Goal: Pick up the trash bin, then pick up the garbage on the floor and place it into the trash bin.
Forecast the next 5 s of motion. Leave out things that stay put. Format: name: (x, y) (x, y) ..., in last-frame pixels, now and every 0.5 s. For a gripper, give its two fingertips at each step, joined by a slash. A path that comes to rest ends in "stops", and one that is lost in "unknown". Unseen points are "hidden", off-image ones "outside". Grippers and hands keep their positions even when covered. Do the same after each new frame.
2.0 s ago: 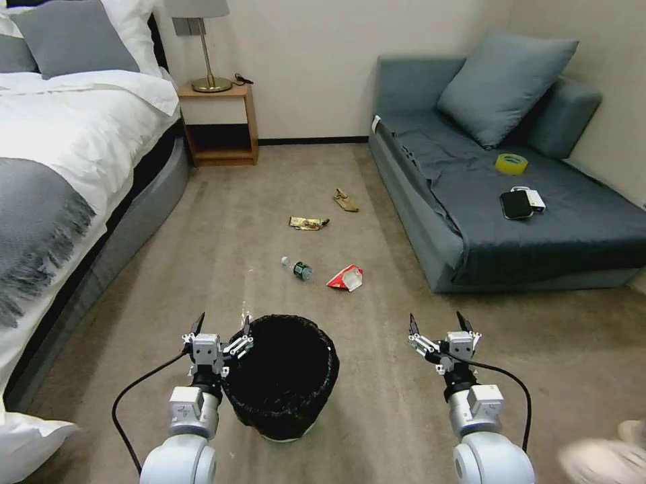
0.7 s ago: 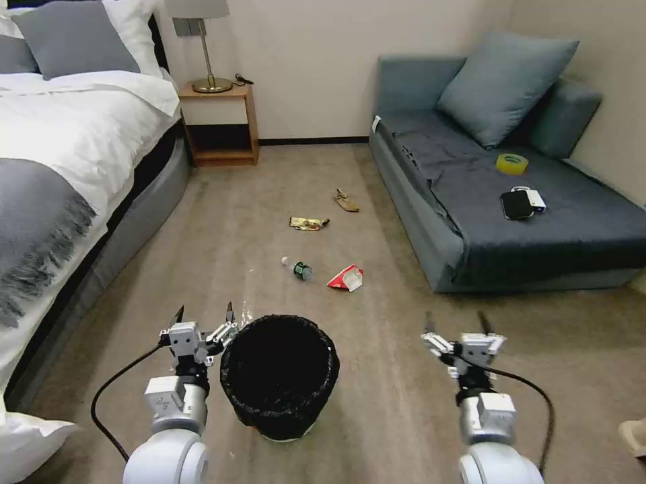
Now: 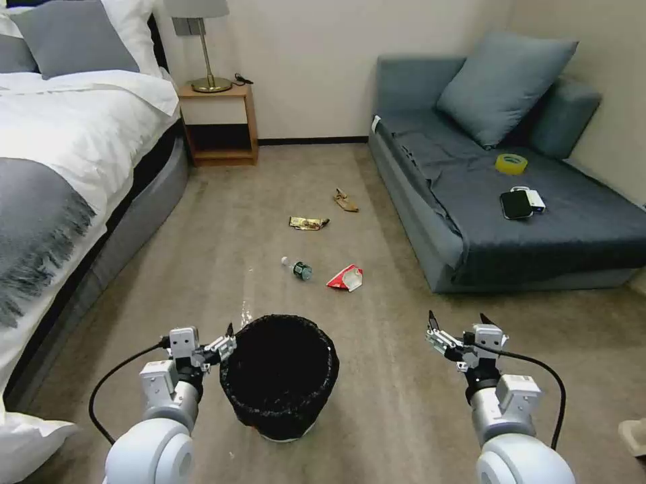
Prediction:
black-lined trash bin: (280, 377) (280, 377) (279, 372) (277, 363) (276, 355) (266, 339) (254, 332) (250, 329) (245, 327) (239, 324) (235, 322)
red and white wrapper: (346, 278) (346, 278) (346, 278) (346, 278) (346, 278) (346, 278) (346, 279) (346, 282) (347, 291) (348, 299) (349, 312)
plastic bottle with green label: (298, 268) (298, 268) (298, 268) (298, 268) (298, 268) (298, 268) (298, 269) (298, 272) (297, 280) (296, 288) (296, 301)
gold foil snack wrapper: (308, 223) (308, 223) (308, 223) (308, 223) (308, 223) (308, 223) (308, 223) (308, 225) (307, 231) (307, 237) (307, 245)
robot's left gripper: (185, 332)/(231, 326) (207, 364)/(249, 359) (230, 370)/(251, 367) (239, 365)/(242, 365) (226, 342)/(227, 342) (214, 329)/(216, 328) (202, 323)/(204, 323) (199, 322)/(201, 322) (197, 321)/(199, 321) (189, 319)/(191, 318) (182, 316)/(184, 316)
robot's right gripper: (484, 319)/(433, 315) (474, 319)/(423, 317) (470, 318)/(420, 315) (470, 317)/(421, 313) (464, 313)/(412, 315) (460, 316)/(407, 320) (451, 318)/(399, 323) (446, 320)/(395, 325) stops

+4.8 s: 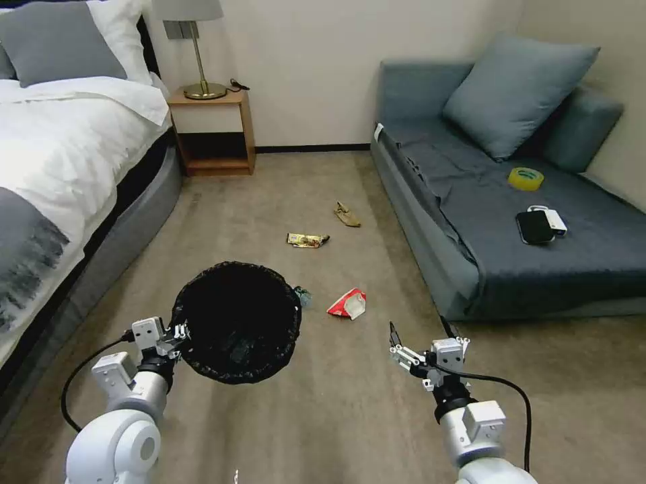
black-lined trash bin: (236, 323) (232, 320) (228, 319) (223, 319) (219, 319) (211, 319) (203, 318) (197, 318) (195, 320) (201, 322) (207, 324)
red and white wrapper: (348, 305) (350, 322) (353, 343) (354, 369) (354, 388) (354, 388) (354, 388) (354, 388) (353, 387) (350, 374) (350, 342)
plastic bottle with green label: (296, 293) (296, 311) (295, 331) (293, 355) (292, 370) stops
gold foil snack wrapper: (307, 240) (307, 252) (307, 265) (307, 280) (306, 289) stops
robot's left gripper: (185, 317)/(187, 316) (180, 315)/(182, 314) (174, 314)/(176, 314) (168, 315)/(170, 314) (167, 313)/(169, 312) (156, 314)/(158, 313) (146, 313)/(148, 313) (142, 313)/(144, 313) (143, 314)/(145, 313) (145, 316)/(147, 315) (152, 315)/(154, 315)
robot's right gripper: (443, 321)/(393, 327) (440, 322)/(390, 328) (434, 325)/(385, 330) (423, 328)/(375, 334) (394, 336)/(351, 344) (361, 378)/(323, 378) (375, 391)/(339, 385) (377, 384)/(344, 377) (373, 393)/(349, 389) (362, 392)/(356, 390) (365, 379)/(363, 379)

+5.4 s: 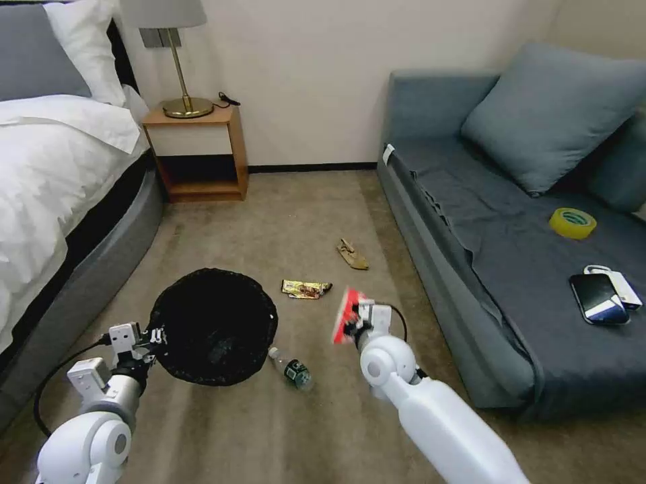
black-lined trash bin: (213, 327) (221, 331) (221, 332) (208, 330) (180, 331) (166, 328) (159, 326) (154, 328) (151, 329) (153, 329) (171, 331)
red and white wrapper: (349, 317) (285, 275) (226, 306) (215, 345) (200, 347) (186, 344) (181, 343) (177, 344) (174, 345) (177, 345) (194, 347)
plastic bottle with green label: (292, 370) (292, 370) (292, 370) hidden (292, 370) (292, 370) (292, 370) (292, 370) (291, 369) (291, 350) (284, 274)
robot's left gripper: (161, 320)/(163, 319) (176, 325)/(178, 324) (171, 326)/(173, 325) (165, 324)/(167, 324) (128, 327)/(130, 327) (108, 326)/(110, 325) (101, 324)/(103, 324) (96, 325)/(98, 324) (95, 327)/(97, 326) (95, 328)/(97, 327) (119, 329)/(121, 328)
robot's right gripper: (355, 322)/(355, 322) (284, 254)/(284, 254) (227, 306)/(226, 306) (240, 310)/(219, 323) (285, 265)/(248, 284) (287, 328)/(258, 355) (300, 347)/(276, 373) (313, 361)/(291, 386) (307, 371)/(294, 387) (304, 368)/(299, 374) (298, 270)/(291, 273)

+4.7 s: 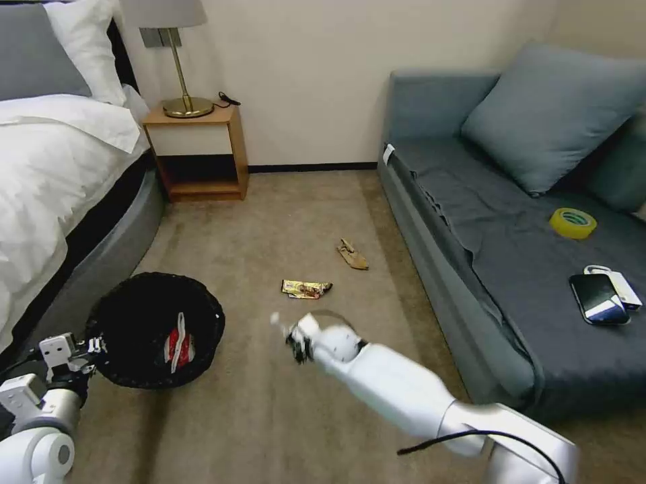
black-lined trash bin: (155, 330) (182, 332) (197, 335) (205, 334) (207, 330) (206, 326) (210, 324) (219, 323) stops
red and white wrapper: (179, 346) (205, 348) (221, 354) (228, 354) (230, 347) (230, 340) (233, 335) (240, 335) stops
plastic bottle with green label: (292, 338) (280, 232) (199, 292) (192, 322) (207, 348) (211, 352) (214, 352) (222, 351) stops
robot's left gripper: (100, 328)/(103, 327) (128, 329)/(130, 328) (150, 331)/(151, 330) (153, 331)/(155, 331) (155, 327)/(157, 326) (152, 322)/(154, 322) (156, 319)/(158, 318) (166, 318)/(168, 317) stops
robot's right gripper: (302, 344)/(297, 349) (286, 248)/(278, 251) (207, 306)/(197, 313) (211, 345)/(201, 354) (232, 329)/(202, 357) (332, 259)/(294, 281) (414, 268)/(369, 282) (431, 315)/(381, 319) (429, 321)/(378, 326) (421, 324)/(370, 332) (411, 325)/(362, 334)

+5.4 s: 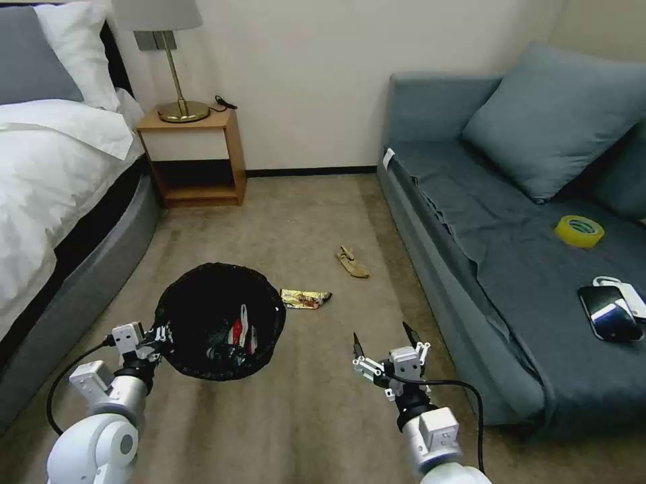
black-lined trash bin: (220, 322) (214, 319) (208, 317) (200, 317) (197, 318) (195, 318) (195, 323) (195, 330) (189, 333) (179, 335) (174, 336)
red and white wrapper: (241, 333) (236, 330) (230, 329) (223, 329) (220, 329) (218, 330) (218, 334) (217, 340) (212, 343) (204, 343) (199, 344)
plastic bottle with green label: (224, 349) (219, 347) (212, 346) (204, 346) (202, 347) (200, 348) (200, 352) (201, 359) (195, 361) (187, 362) (182, 363)
gold foil snack wrapper: (305, 298) (304, 307) (304, 318) (303, 333) (302, 355) (302, 382) (302, 393) stops
robot's left gripper: (169, 317)/(170, 316) (161, 315)/(162, 315) (154, 313)/(156, 312) (148, 313)/(150, 313) (144, 314)/(146, 313) (144, 314)/(146, 313) (138, 318)/(140, 318) (148, 326)/(150, 326) (135, 330)/(137, 329) (125, 332)/(127, 331) (121, 331)/(123, 330)
robot's right gripper: (407, 327)/(358, 337) (400, 325)/(352, 336) (396, 324)/(349, 336) (391, 323)/(345, 336) (387, 324)/(341, 337) (377, 327)/(333, 342) (362, 325)/(324, 345) (337, 329)/(310, 357) (329, 366)/(308, 394) (326, 380)/(305, 406) (328, 379)/(307, 404)

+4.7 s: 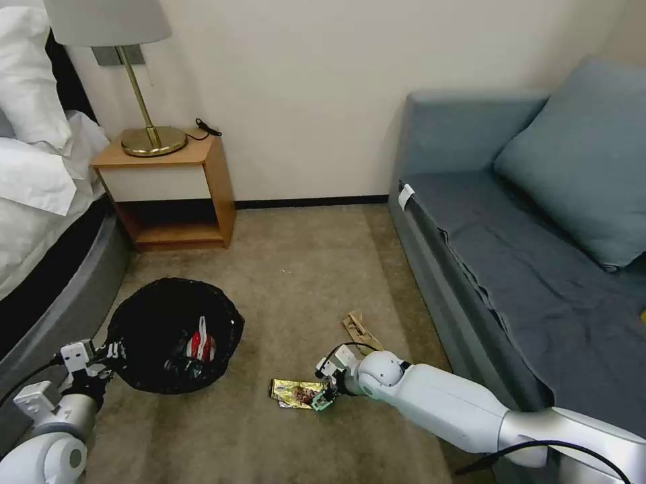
black-lined trash bin: (176, 336) (172, 336) (170, 336) (169, 337) (169, 337) (174, 336) (192, 335) (203, 333) stops
red and white wrapper: (201, 344) (198, 344) (195, 344) (194, 346) (194, 346) (198, 344) (216, 343) (227, 341) stops
plastic bottle with green label: (184, 363) (181, 363) (178, 363) (178, 365) (178, 365) (182, 363) (199, 362) (210, 359) stops
gold foil snack wrapper: (302, 393) (301, 393) (300, 393) (298, 387) (303, 372) (307, 357) (298, 255) (188, 286) (187, 312) (190, 326) (194, 336)
robot's left gripper: (122, 332)/(124, 331) (119, 332)/(120, 331) (116, 331)/(118, 331) (115, 334)/(117, 333) (115, 333)/(117, 333) (120, 332)/(122, 331) (139, 330)/(141, 329) (154, 326)/(156, 326) (159, 323)/(161, 322) (165, 321)/(167, 321) (154, 326)/(156, 326)
robot's right gripper: (330, 378)/(309, 404) (329, 382)/(309, 408) (331, 381)/(310, 406) (326, 384)/(309, 405) (318, 391)/(313, 398) (319, 376)/(319, 376) (311, 287)/(311, 288) (211, 302)/(211, 302) (203, 346)/(202, 347) (230, 323)/(211, 344) (307, 272)/(272, 300)

